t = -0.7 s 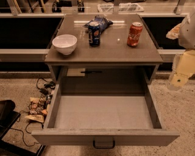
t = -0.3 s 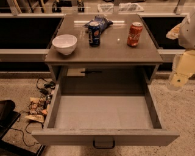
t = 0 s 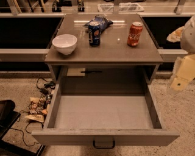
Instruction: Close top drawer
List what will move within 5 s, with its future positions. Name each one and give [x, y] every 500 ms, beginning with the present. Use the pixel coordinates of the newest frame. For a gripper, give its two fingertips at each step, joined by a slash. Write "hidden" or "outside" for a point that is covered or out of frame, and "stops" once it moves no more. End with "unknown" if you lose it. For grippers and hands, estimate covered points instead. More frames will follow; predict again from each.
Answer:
gray drawer with black handle: [104, 108] [104, 108] [104, 108] [104, 108] [104, 108] [104, 108] [104, 104] [104, 98] [103, 92] [103, 84] [103, 79]
robot gripper with yellow fingers: [168, 39]/[171, 92] [167, 77]/[167, 105] [165, 104]/[165, 121] [163, 126]/[165, 138] [161, 148]/[164, 155] [145, 148]/[147, 155] [132, 141]/[133, 147] [126, 132]/[126, 137] [125, 126]/[125, 131] [126, 118]/[125, 121] [126, 108]/[126, 111]

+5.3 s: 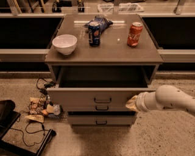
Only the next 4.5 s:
gray drawer with black handle: [103, 79] [103, 75] [103, 73] [102, 69] stops
robot gripper with yellow fingers: [127, 103]/[126, 106] [127, 97]/[127, 100] [128, 93]/[128, 96] [129, 88]/[129, 91] [129, 88]/[129, 91] [129, 88]/[129, 91] [129, 88]/[129, 91] [135, 97]/[135, 101] [142, 106]/[143, 111] [153, 100]/[154, 106]

